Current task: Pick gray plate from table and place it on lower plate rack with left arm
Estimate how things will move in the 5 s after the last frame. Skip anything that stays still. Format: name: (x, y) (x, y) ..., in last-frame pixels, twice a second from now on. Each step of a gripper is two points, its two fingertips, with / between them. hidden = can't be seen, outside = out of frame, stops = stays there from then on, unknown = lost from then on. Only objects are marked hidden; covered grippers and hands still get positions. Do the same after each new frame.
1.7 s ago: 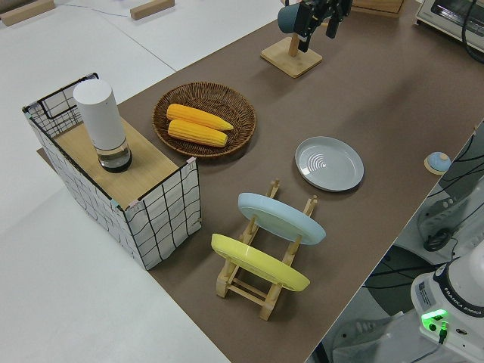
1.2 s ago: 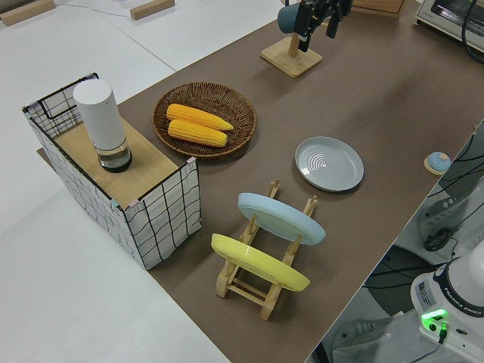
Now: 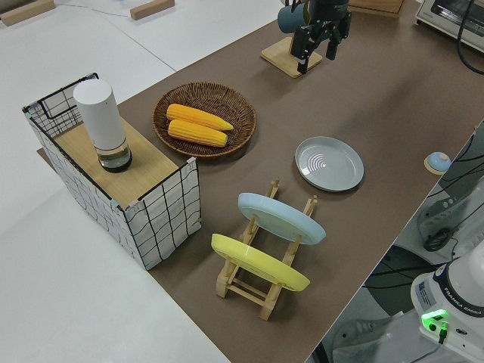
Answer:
robot's left gripper: (328, 62)/(302, 74) (326, 88)/(300, 100) (325, 107)/(297, 116) (324, 123)/(295, 129) (319, 140)/(291, 146) (316, 155)/(288, 160) (314, 163)/(287, 168) (314, 164)/(287, 169) (303, 167)/(292, 168) (299, 167)/(296, 167) (299, 163)/(297, 164)

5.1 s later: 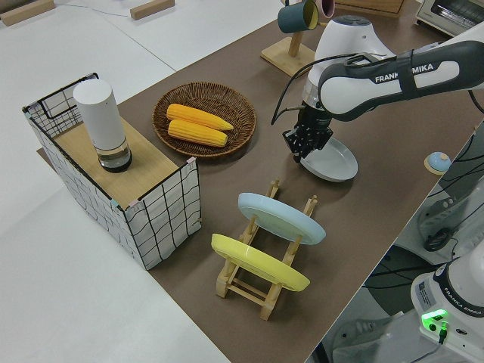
gray plate: (326, 158) (332, 148) (339, 138) (345, 127) (349, 114) (345, 110) (337, 111) (329, 113) (322, 114) (303, 131) (300, 146)
robot's left gripper: (299, 159)/(296, 160) (300, 147)/(299, 147) (311, 131)/(309, 132) (320, 120)/(318, 120) (325, 104)/(323, 104) (321, 99)/(319, 99) (319, 98)/(318, 98) (326, 93)/(325, 93) (320, 107)/(320, 107) (306, 122)/(306, 122) (301, 140)/(301, 140)

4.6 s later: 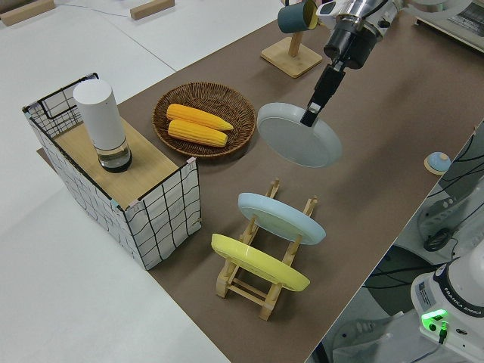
gray plate: (299, 135) (300, 149) (300, 164) (301, 173) (302, 178) (300, 182) stops
robot's left gripper: (304, 125)/(304, 125) (301, 142)/(301, 142) (305, 157)/(305, 156) (310, 165)/(311, 165) (312, 171)/(312, 171) (310, 175)/(311, 175) (309, 172)/(317, 169) (309, 165)/(318, 161) (307, 123)/(314, 125) (321, 72)/(321, 81) (341, 50)/(330, 64)

